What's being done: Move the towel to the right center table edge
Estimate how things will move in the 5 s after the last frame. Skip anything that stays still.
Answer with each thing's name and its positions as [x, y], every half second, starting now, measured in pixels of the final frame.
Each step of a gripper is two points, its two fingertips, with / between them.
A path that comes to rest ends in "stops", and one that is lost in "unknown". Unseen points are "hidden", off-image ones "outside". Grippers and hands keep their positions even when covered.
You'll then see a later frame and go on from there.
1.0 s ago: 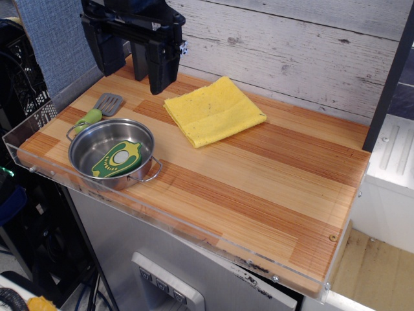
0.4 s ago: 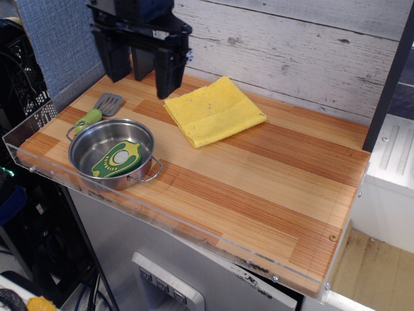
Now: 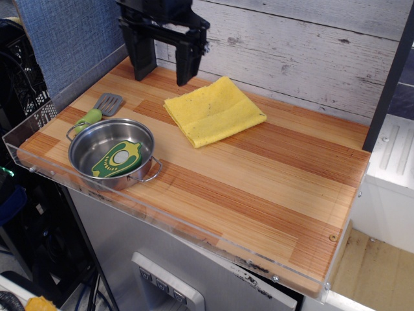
yellow folded towel: [213, 111] [213, 111] [213, 111] [213, 111] [214, 112] [216, 113] [218, 114] [246, 118] [295, 132] [311, 150] [309, 165]
black robot gripper: [140, 71]/[182, 85] [153, 83]/[193, 97] [162, 93]/[199, 105] [171, 101]/[208, 113] [182, 111]/[218, 123] [186, 115]/[221, 126] [188, 117]/[224, 125] [216, 121]/[255, 130] [263, 132]/[305, 145] [279, 153]/[324, 166] [276, 169]/[323, 181]

